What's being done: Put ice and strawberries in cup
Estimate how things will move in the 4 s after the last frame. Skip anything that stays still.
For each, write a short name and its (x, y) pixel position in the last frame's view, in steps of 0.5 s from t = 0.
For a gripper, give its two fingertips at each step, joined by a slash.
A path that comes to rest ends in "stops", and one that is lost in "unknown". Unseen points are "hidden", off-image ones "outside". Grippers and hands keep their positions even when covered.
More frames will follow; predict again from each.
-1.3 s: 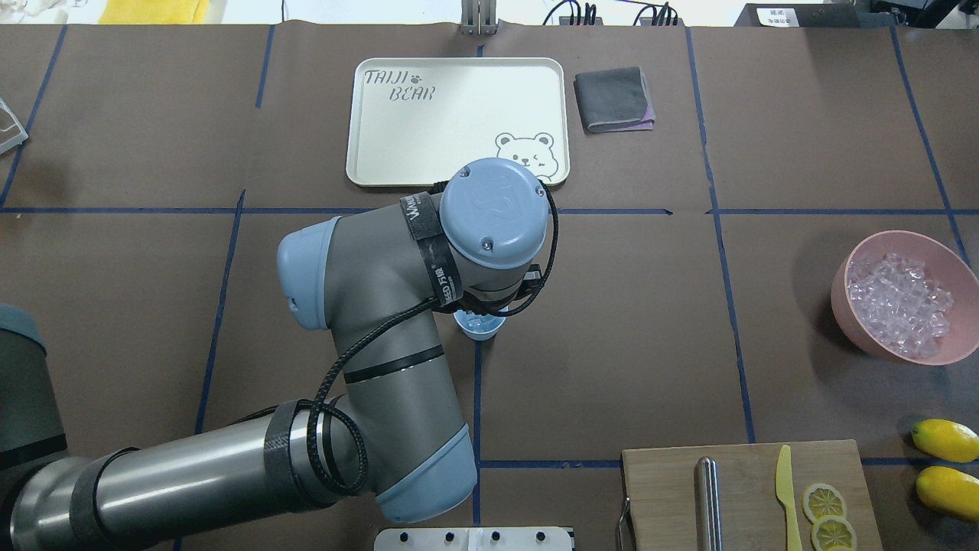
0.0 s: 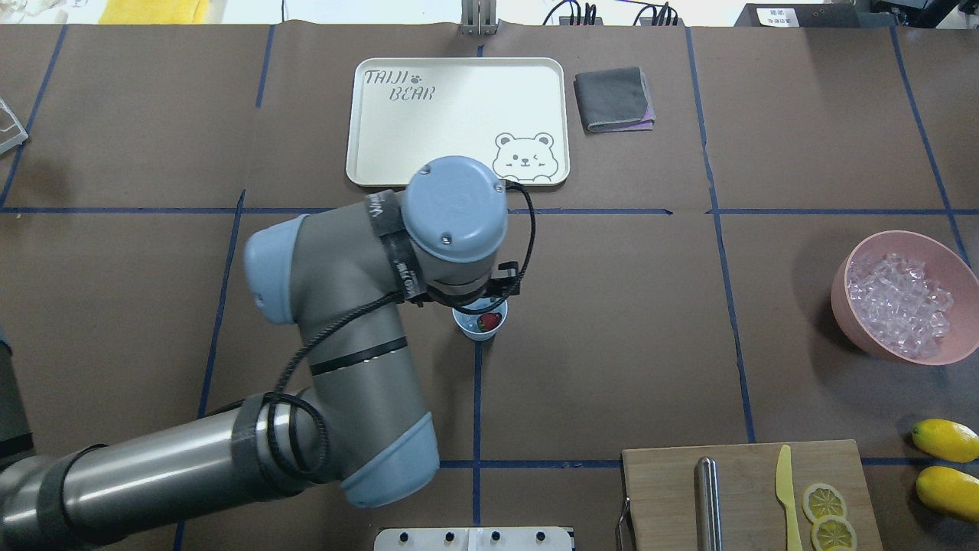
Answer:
robot's left gripper: (427, 297)/(492, 293) (299, 260)/(365, 271) (111, 202)/(173, 226) outside outside outside outside outside outside

